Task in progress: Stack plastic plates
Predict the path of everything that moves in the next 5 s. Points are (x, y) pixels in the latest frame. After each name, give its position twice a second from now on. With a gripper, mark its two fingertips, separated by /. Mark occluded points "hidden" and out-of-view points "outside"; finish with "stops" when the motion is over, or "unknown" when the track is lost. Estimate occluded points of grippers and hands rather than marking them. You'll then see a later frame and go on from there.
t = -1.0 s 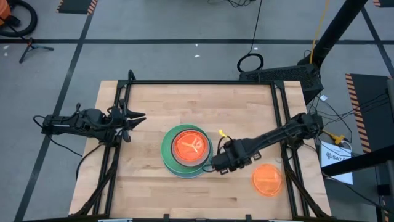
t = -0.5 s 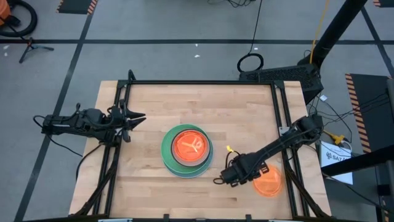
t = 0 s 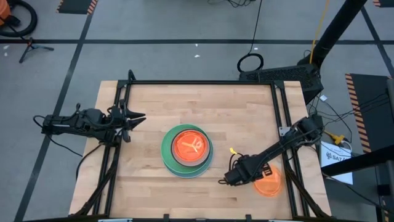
orange plastic plate: (267, 180) (261, 171) (255, 161) (216, 145) (190, 145) stops
robot's left gripper: (146, 115)/(146, 118) (146, 115)/(146, 119) (146, 115)/(146, 118) (146, 115)/(146, 118) (146, 115)/(146, 118) (146, 115)/(146, 118) (146, 115)/(146, 118) (146, 115)/(146, 118) (146, 116)/(146, 119) (147, 117)/(147, 121) (152, 120)/(153, 123)
robot's right gripper: (251, 179)/(256, 178) (252, 179)/(253, 179) (249, 168)/(249, 168) (219, 156)/(219, 156) (199, 159)/(199, 159) (195, 160)/(195, 160) (197, 161)/(197, 158) (197, 160)/(197, 154) (199, 145)/(199, 140) (215, 131)/(214, 126) (235, 127)/(236, 122)

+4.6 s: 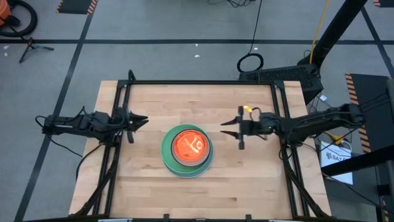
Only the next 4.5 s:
robot's left gripper: (148, 118)/(148, 121) (152, 120)/(153, 123) (149, 120)/(150, 123) (154, 126)/(154, 129) stops
robot's right gripper: (219, 131)/(219, 125) (239, 126)/(239, 121) (248, 125)/(249, 120) (257, 131)/(256, 126) (251, 131)/(251, 128) (247, 130)/(247, 127) stops

